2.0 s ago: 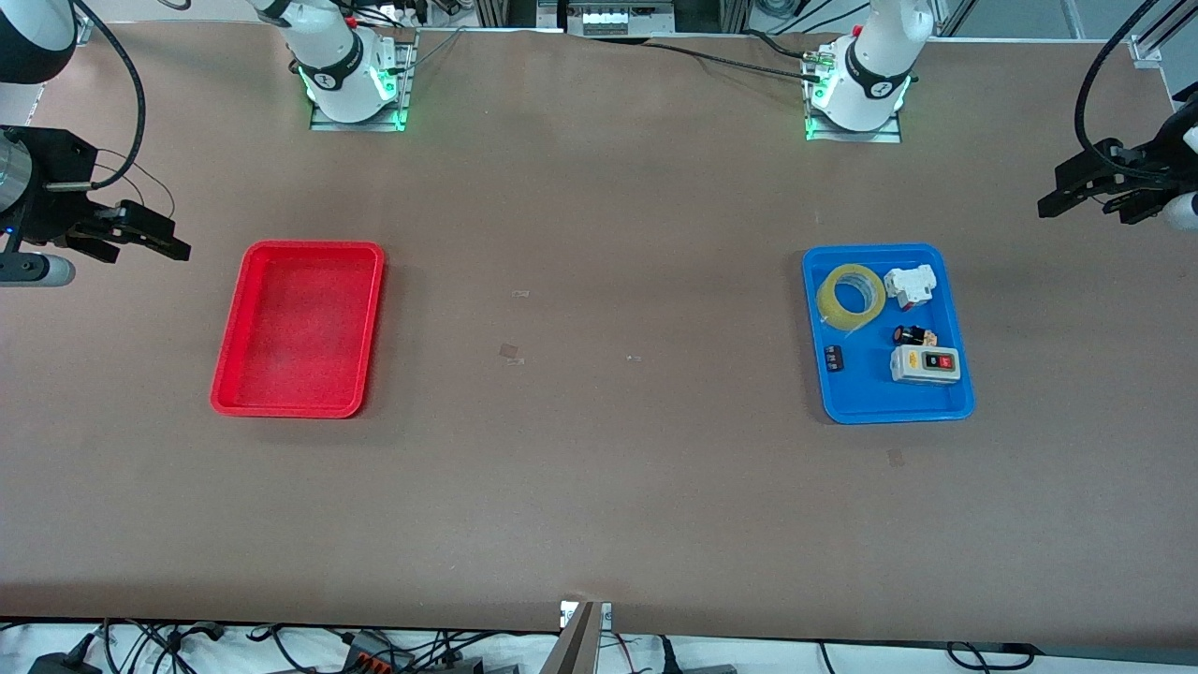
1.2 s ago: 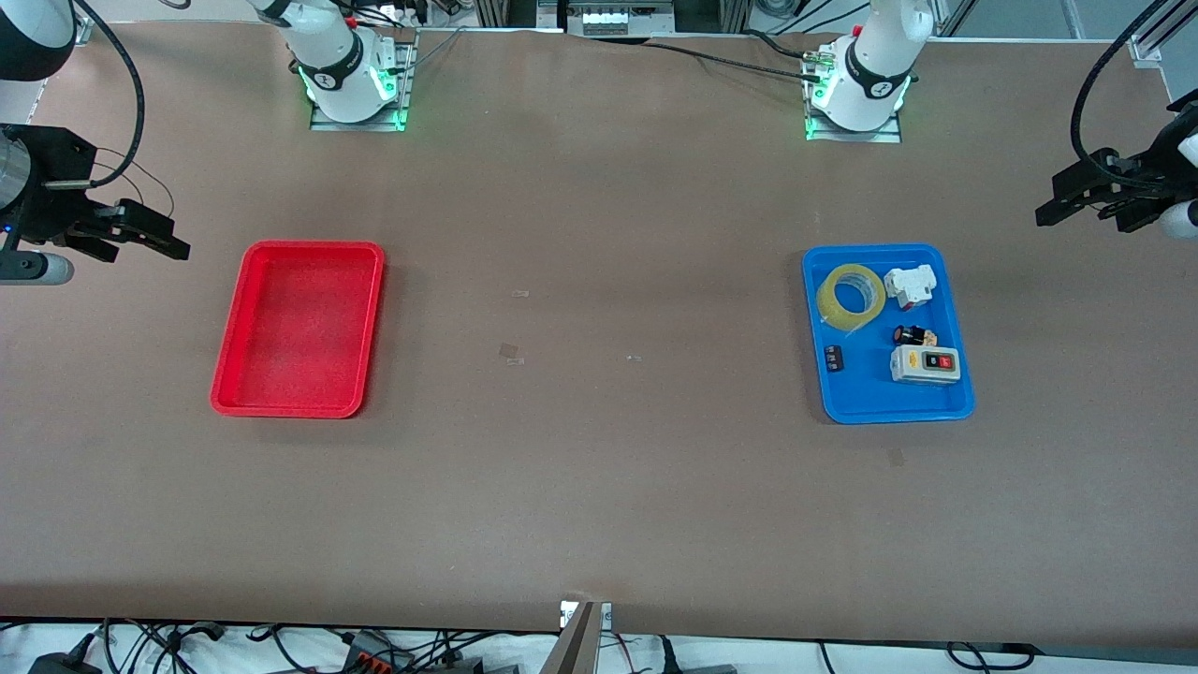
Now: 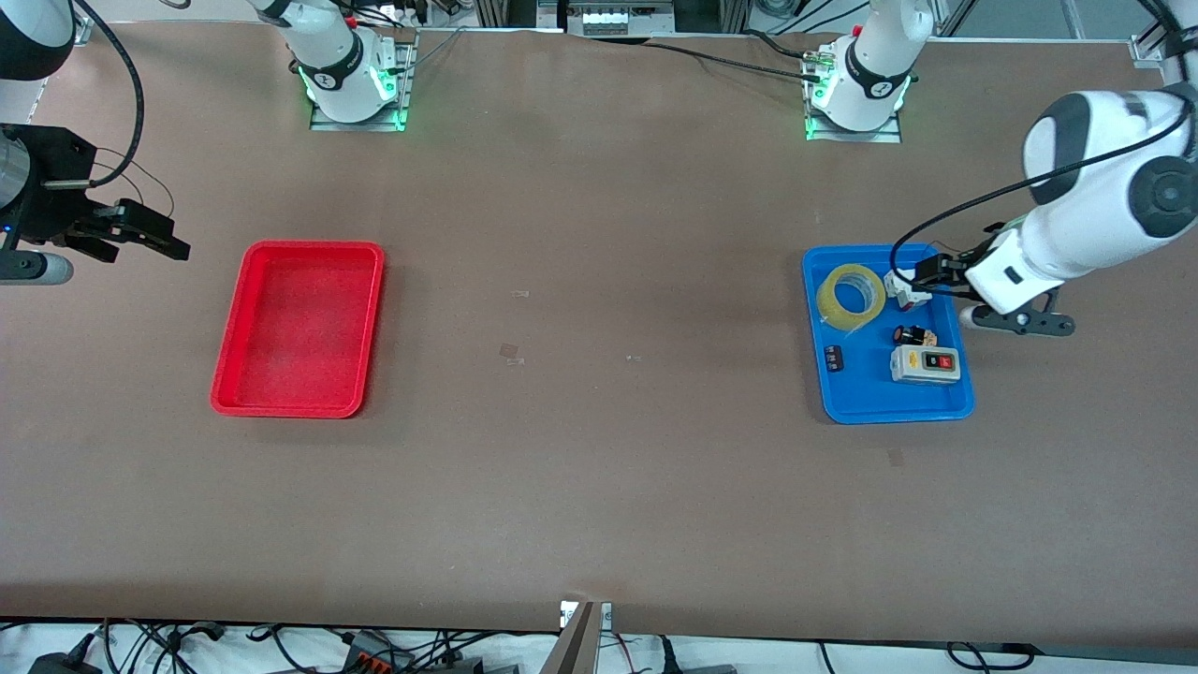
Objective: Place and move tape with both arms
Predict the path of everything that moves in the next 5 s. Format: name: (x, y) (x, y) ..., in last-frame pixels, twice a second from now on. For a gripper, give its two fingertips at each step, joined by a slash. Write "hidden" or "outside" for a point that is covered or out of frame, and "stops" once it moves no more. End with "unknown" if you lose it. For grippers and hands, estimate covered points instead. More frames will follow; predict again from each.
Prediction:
yellow tape roll: (850, 296) (850, 296) (850, 296) (849, 294) (826, 292) (740, 300) (654, 307) (588, 313) stops
robot's left gripper: (922, 283)/(979, 290) (880, 290)/(931, 297) (860, 288)/(907, 295) (854, 290)/(885, 292) (877, 288)/(888, 289) (796, 299)/(807, 298) (675, 306)/(686, 303) (604, 302)/(616, 297) (633, 335)/(680, 314) (797, 327)/(853, 307) (902, 269)/(963, 263)
robot's right gripper: (104, 250)/(175, 251) (104, 251)/(175, 251) (103, 251)/(174, 251) (103, 251)/(174, 251) (103, 251)/(174, 251) (102, 251)/(173, 251) (105, 260)/(174, 262) (100, 265)/(168, 267) (105, 268)/(173, 270) (171, 290)/(233, 289) (360, 324)/(415, 311)

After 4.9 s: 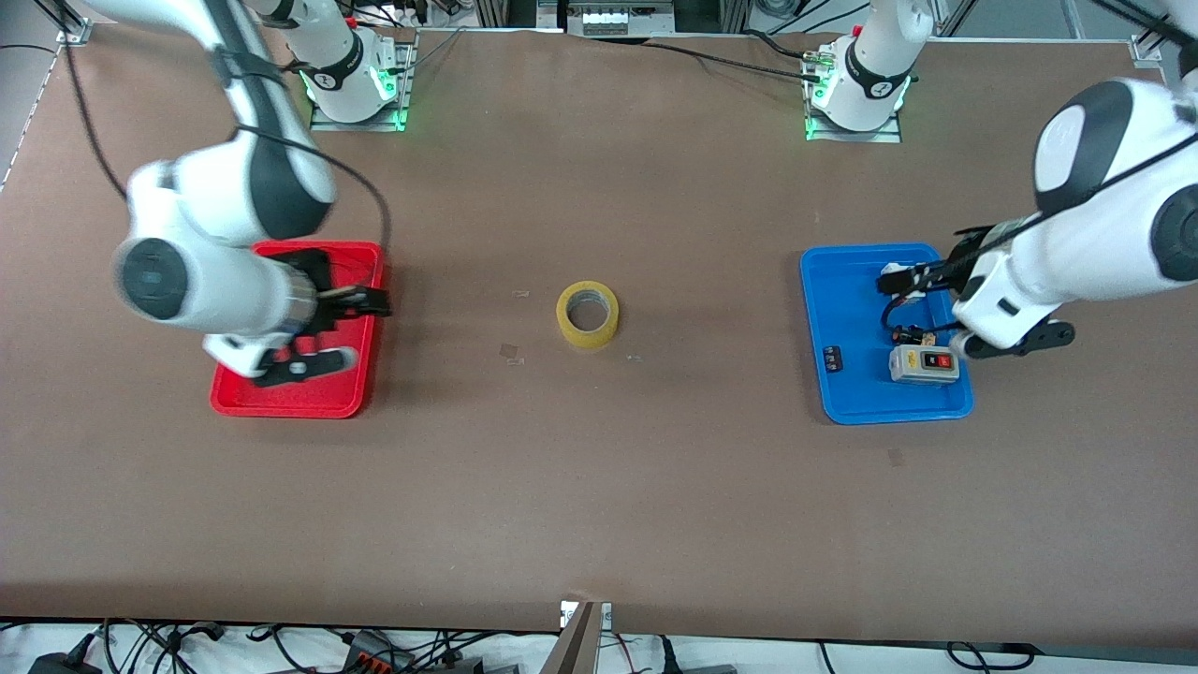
yellow tape roll: (588, 313) (588, 313) (588, 313) (588, 313) (587, 314) (586, 318) (448, 336) (334, 343) (294, 333) (294, 322) (303, 319)
robot's left gripper: (886, 284)/(946, 275) (984, 210)/(1051, 218) (1052, 230)/(1132, 238) (1067, 245)/(1148, 251) (1064, 238)/(1143, 245) (1063, 234)/(1142, 241) (1043, 220)/(1122, 229) stops
robot's right gripper: (326, 323)/(381, 310) (481, 333)/(533, 325) (533, 313)/(583, 307) (533, 315)/(581, 312) (545, 319)/(578, 317) (552, 321)/(564, 320) (427, 332)/(442, 334) (271, 329)/(286, 331) (269, 329)/(282, 332) (256, 314)/(268, 316) (272, 316)/(285, 317)

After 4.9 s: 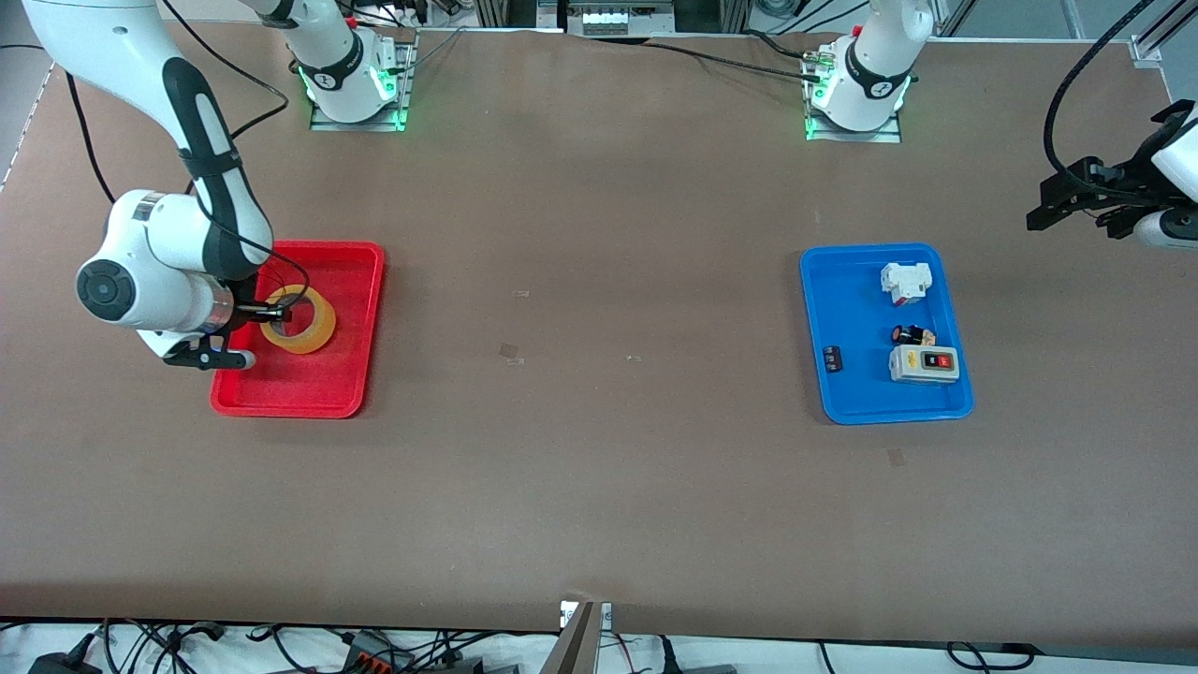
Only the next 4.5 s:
robot's right gripper: (266, 315)/(279, 316) (271, 318)/(298, 319) (201, 326)/(258, 327) (112, 322)/(186, 321) (87, 324)/(159, 324) (101, 295)/(172, 294) (110, 288)/(181, 287) (106, 273)/(177, 272) stops

